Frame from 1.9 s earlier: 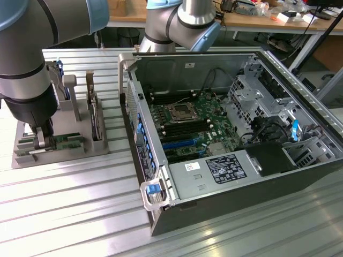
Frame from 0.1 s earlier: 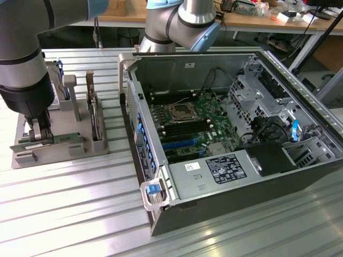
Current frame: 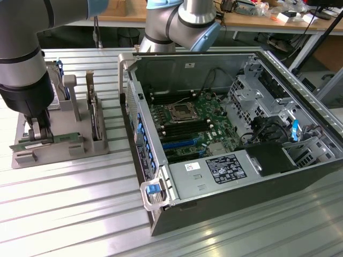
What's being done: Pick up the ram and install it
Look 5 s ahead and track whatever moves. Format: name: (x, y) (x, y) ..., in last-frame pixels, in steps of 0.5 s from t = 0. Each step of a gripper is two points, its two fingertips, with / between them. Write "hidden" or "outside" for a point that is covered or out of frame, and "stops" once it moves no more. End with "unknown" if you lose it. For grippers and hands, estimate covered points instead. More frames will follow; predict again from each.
green RAM stick: (44, 142) (43, 141) (42, 138) (41, 136) (40, 134) (39, 132) (38, 130) (37, 128) (36, 126) (35, 125) (34, 123)
gripper: (48, 139)/(48, 140) (47, 137)/(47, 138) (46, 134)/(46, 135) (45, 132)/(45, 133) (44, 130)/(44, 131) (43, 128)/(43, 129) (42, 126)/(42, 127) (41, 124)/(42, 125) (41, 123)/(41, 124) (40, 121)/(40, 122) (39, 119)/(39, 120)

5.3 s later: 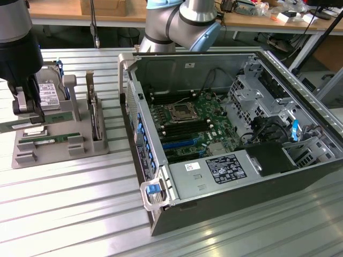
green RAM stick: (34, 122) (33, 120) (31, 117) (30, 114) (28, 110) (27, 107) (25, 103) (23, 98) (21, 94) (20, 92) (18, 88)
gripper: (39, 118)/(39, 119) (38, 116)/(38, 117) (37, 113)/(37, 115) (35, 110)/(36, 112) (34, 107)/(34, 108) (32, 102)/(32, 103) (30, 99)/(30, 100) (28, 93)/(28, 94) (26, 89)/(26, 90) (25, 86)/(25, 87) (23, 81)/(23, 83)

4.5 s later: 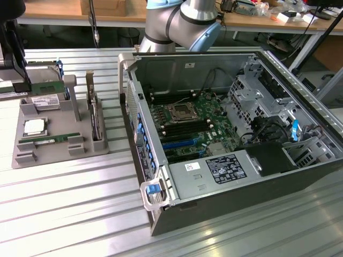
green RAM stick: (20, 92) (18, 88) (17, 86) (20, 86) (31, 85) (42, 84) (51, 84) (63, 84) (71, 83) (80, 82) (90, 82)
gripper: (25, 86)/(25, 87) (23, 81)/(23, 83) (22, 81)/(22, 82) (25, 81)/(25, 82) (32, 80)/(32, 81) (46, 79)/(46, 81) (60, 79)/(60, 80) (69, 78)/(69, 79) (80, 78)/(80, 79) (87, 77)/(87, 78) (96, 77)/(96, 78)

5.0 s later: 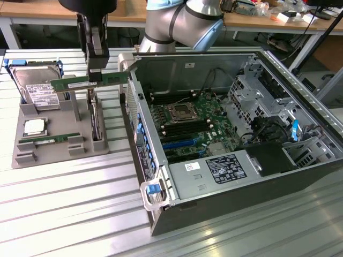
green RAM stick: (90, 82) (102, 81) (114, 80) (126, 80) (139, 79) (152, 78) (164, 77) (176, 77) (187, 76) (198, 75) (209, 74)
gripper: (96, 77)/(96, 78) (108, 76)/(109, 77) (121, 75)/(121, 77) (133, 75)/(134, 76) (145, 74)/(145, 75) (156, 74)/(157, 75) (170, 73)/(171, 74) (181, 72)/(182, 73) (192, 72)/(193, 73) (202, 71)/(203, 72) (212, 71)/(213, 72)

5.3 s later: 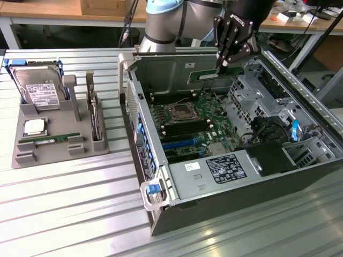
green RAM stick: (216, 74) (222, 74) (228, 73) (226, 76) (225, 79) (224, 82) (222, 85) (221, 88) (219, 91) (218, 94) (217, 97)
gripper: (220, 70)/(221, 71) (231, 70)/(232, 71) (232, 70)/(233, 71) (231, 72)/(232, 72) (229, 76)/(230, 77) (228, 79)/(229, 80) (227, 82)/(227, 83) (225, 85)/(226, 86) (223, 88)/(224, 89) (222, 91)/(223, 92) (221, 94)/(221, 95)

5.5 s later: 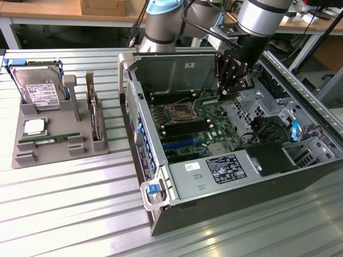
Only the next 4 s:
green RAM stick: (216, 99) (215, 101) (214, 104) (213, 106) (211, 109) (210, 111) (209, 113) (208, 116) (207, 118)
gripper: (219, 97)/(220, 98) (218, 100)/(218, 101) (217, 102)/(218, 103) (216, 104)/(217, 105) (215, 106)/(216, 107) (214, 109)/(214, 110) (213, 111)/(213, 112) (212, 113)/(212, 114) (211, 115)/(211, 116)

